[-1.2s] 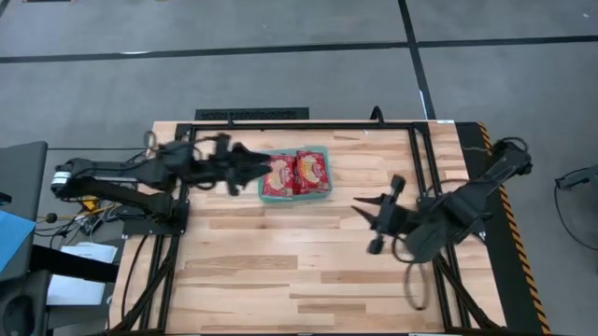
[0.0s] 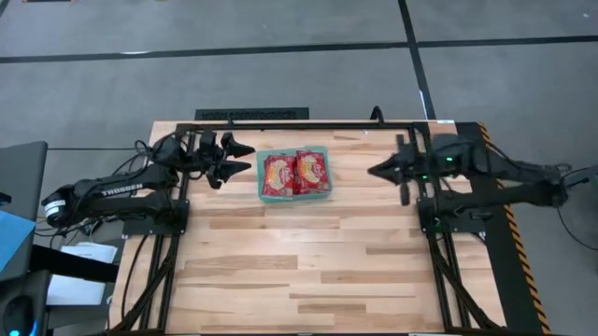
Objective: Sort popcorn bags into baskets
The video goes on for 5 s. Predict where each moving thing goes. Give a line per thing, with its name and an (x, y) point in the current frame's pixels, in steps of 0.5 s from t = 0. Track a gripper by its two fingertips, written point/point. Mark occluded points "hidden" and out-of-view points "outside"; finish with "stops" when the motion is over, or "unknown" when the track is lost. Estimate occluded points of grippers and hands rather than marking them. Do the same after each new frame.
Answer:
robot's left gripper: (254, 148)/(248, 162) (254, 148)/(251, 163) (250, 156)/(248, 169) (228, 161)/(218, 176) (226, 161)/(230, 173) stops
robot's right gripper: (365, 174)/(365, 172) (400, 173)/(400, 171) (378, 183)/(378, 181) (376, 175)/(376, 174) (375, 178)/(375, 176) stops

